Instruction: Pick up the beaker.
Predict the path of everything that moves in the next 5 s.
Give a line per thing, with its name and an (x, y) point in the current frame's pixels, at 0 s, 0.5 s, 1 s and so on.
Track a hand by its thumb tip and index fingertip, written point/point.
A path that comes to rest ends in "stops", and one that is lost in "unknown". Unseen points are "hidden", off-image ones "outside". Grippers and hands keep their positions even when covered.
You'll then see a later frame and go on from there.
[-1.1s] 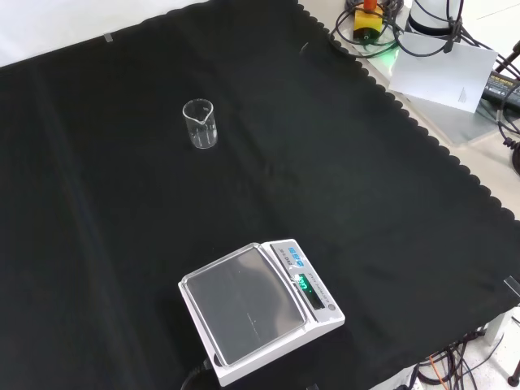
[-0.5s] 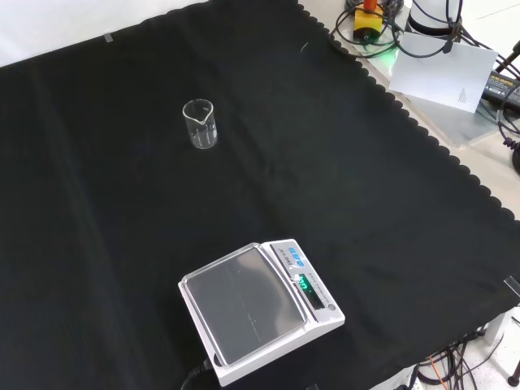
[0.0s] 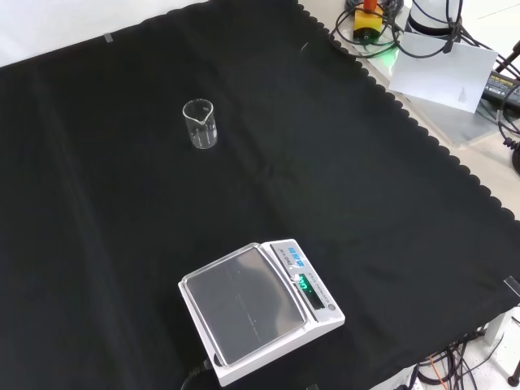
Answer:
robot hand: outside (273, 16)/(203, 0) (262, 35)/(192, 16) (244, 68)/(174, 42) (241, 89)/(174, 67) (241, 110)/(176, 93) (232, 127)/(168, 111) (226, 128)/(164, 113) (220, 129)/(160, 115) (216, 134)/(158, 120) (211, 136)/(166, 125)

